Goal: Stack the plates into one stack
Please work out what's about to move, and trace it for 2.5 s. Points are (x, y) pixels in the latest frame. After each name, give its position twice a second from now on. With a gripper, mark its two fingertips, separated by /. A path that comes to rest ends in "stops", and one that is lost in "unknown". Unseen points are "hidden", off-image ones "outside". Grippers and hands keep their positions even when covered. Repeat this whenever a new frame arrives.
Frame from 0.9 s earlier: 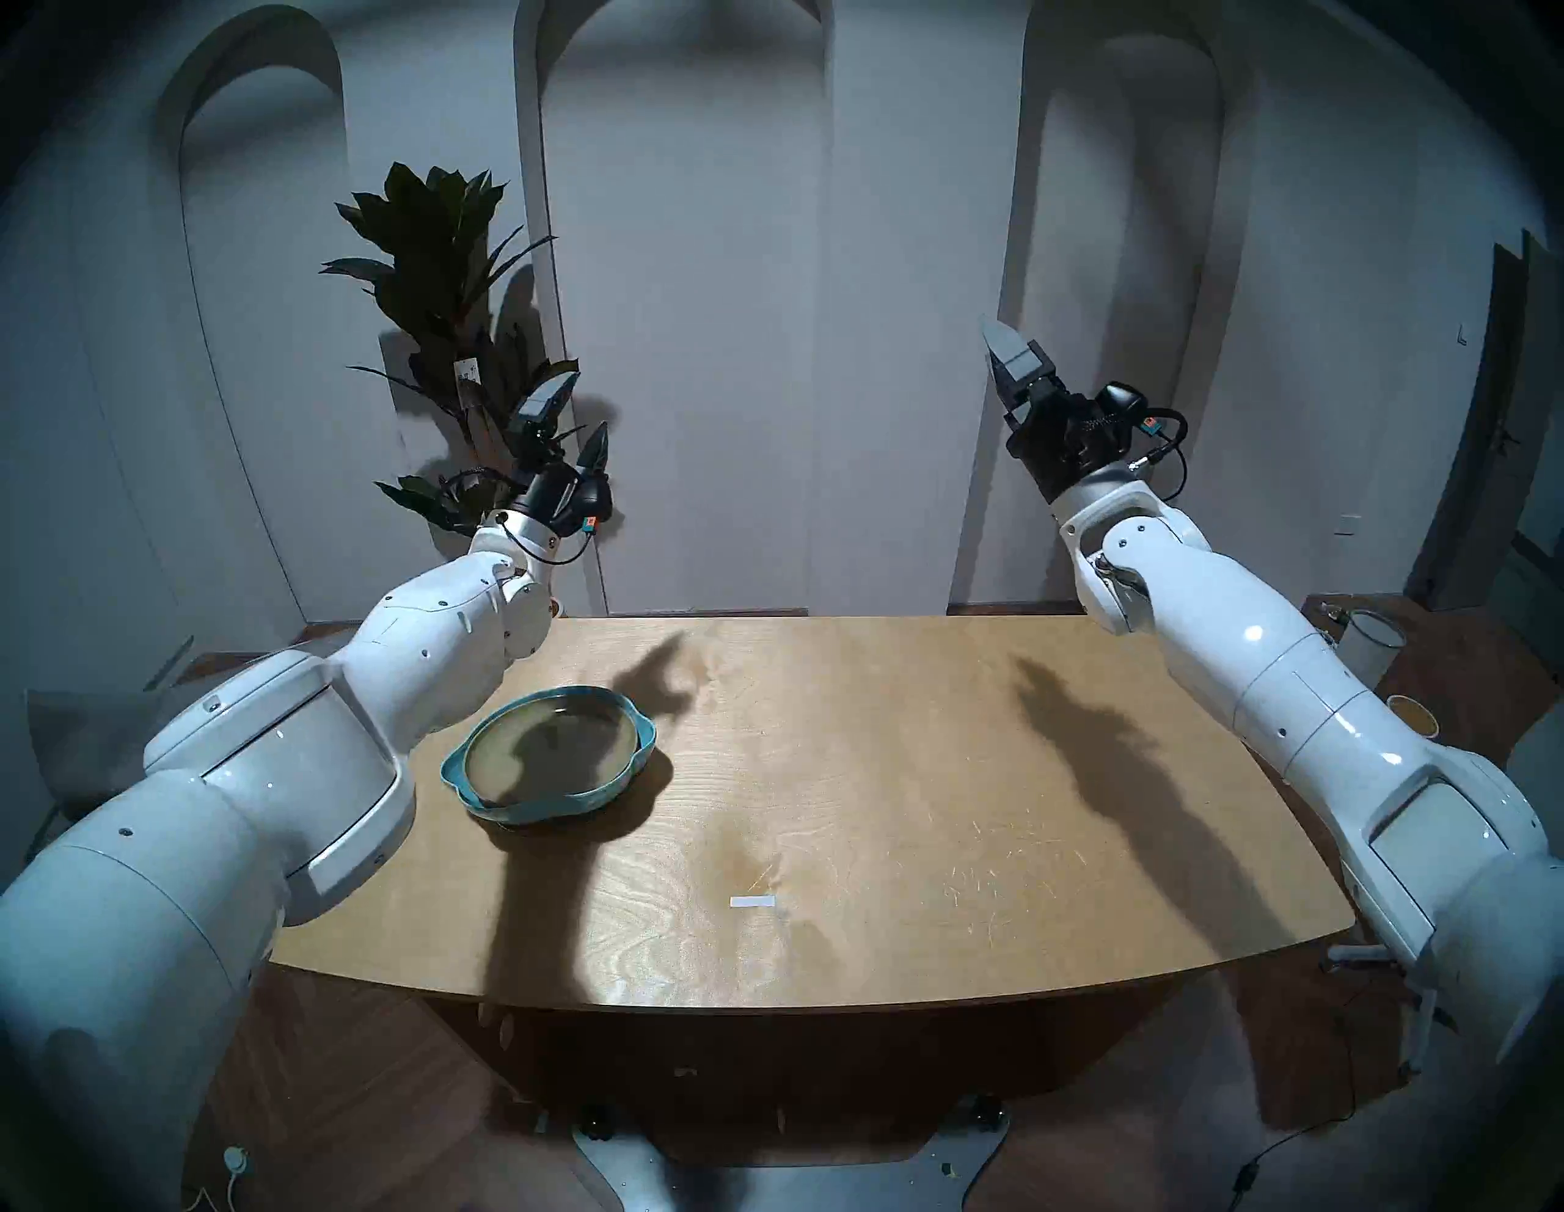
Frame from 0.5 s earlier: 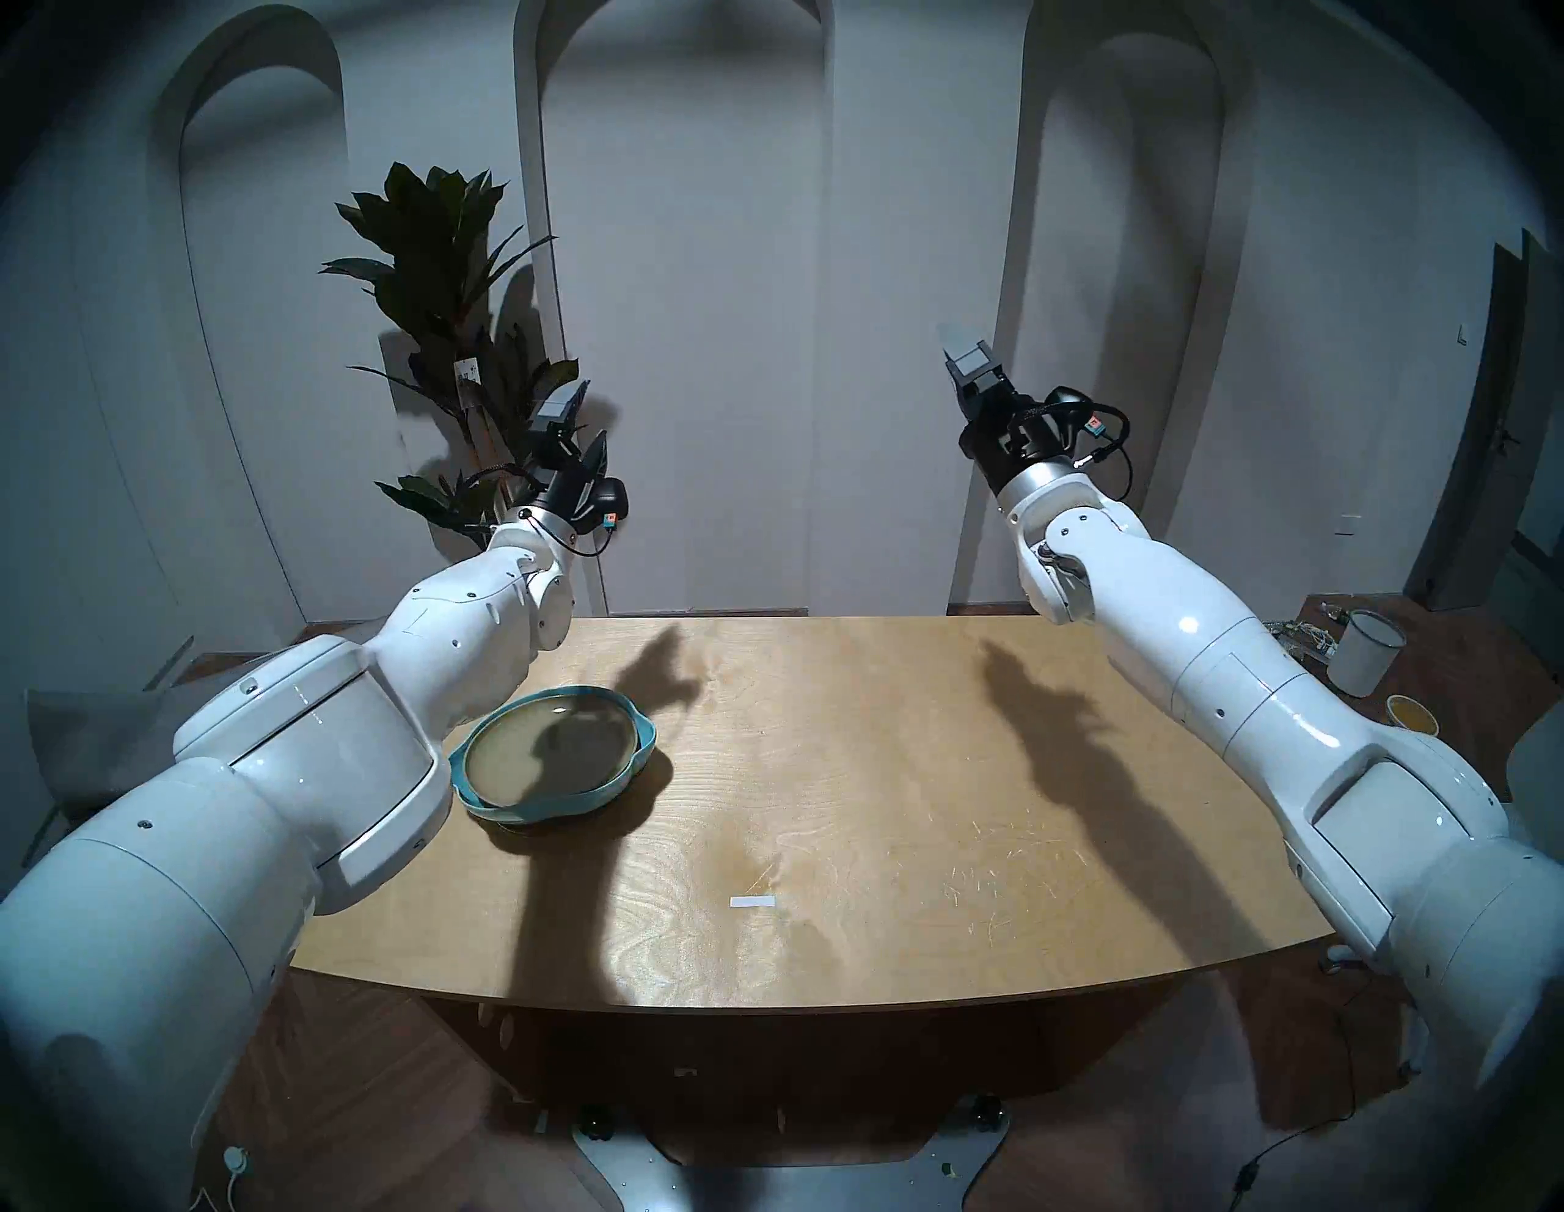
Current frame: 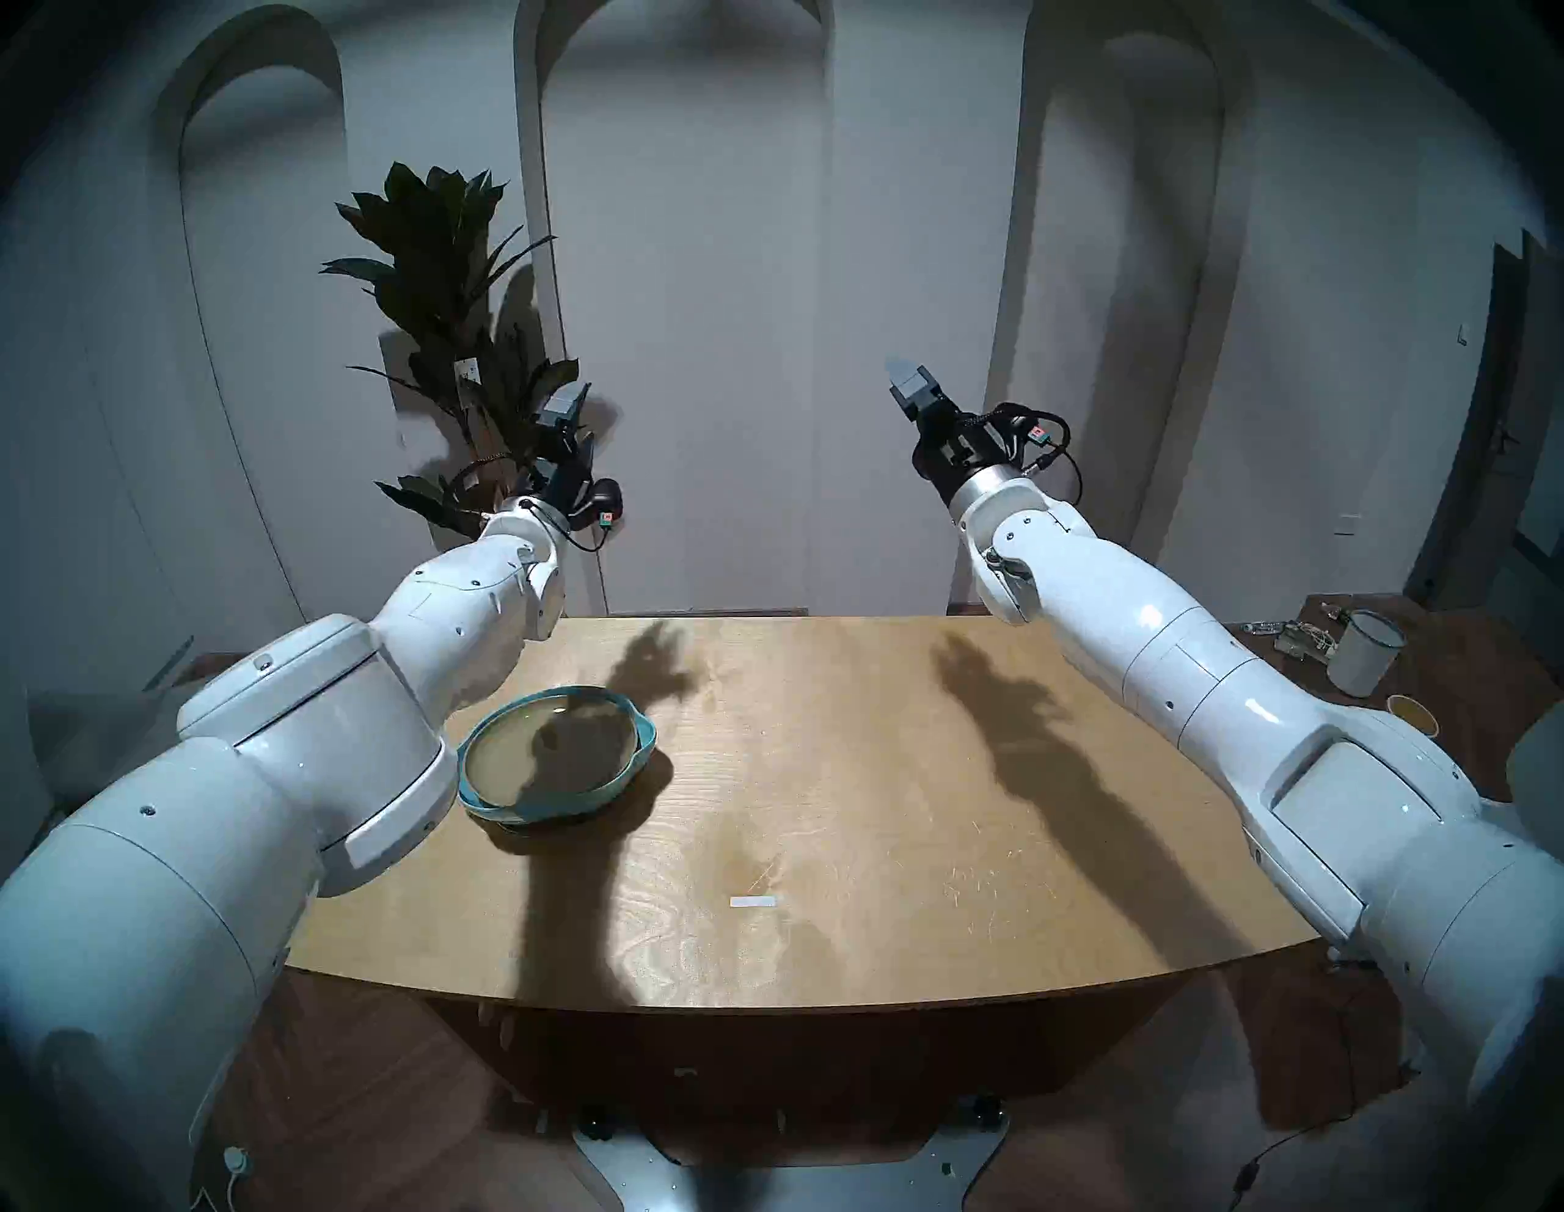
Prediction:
robot's left gripper: (575, 385)/(582, 433) (573, 389)/(569, 434) (541, 392)/(533, 436) (530, 383)/(531, 432) (526, 387)/(529, 438) (520, 390)/(523, 441)

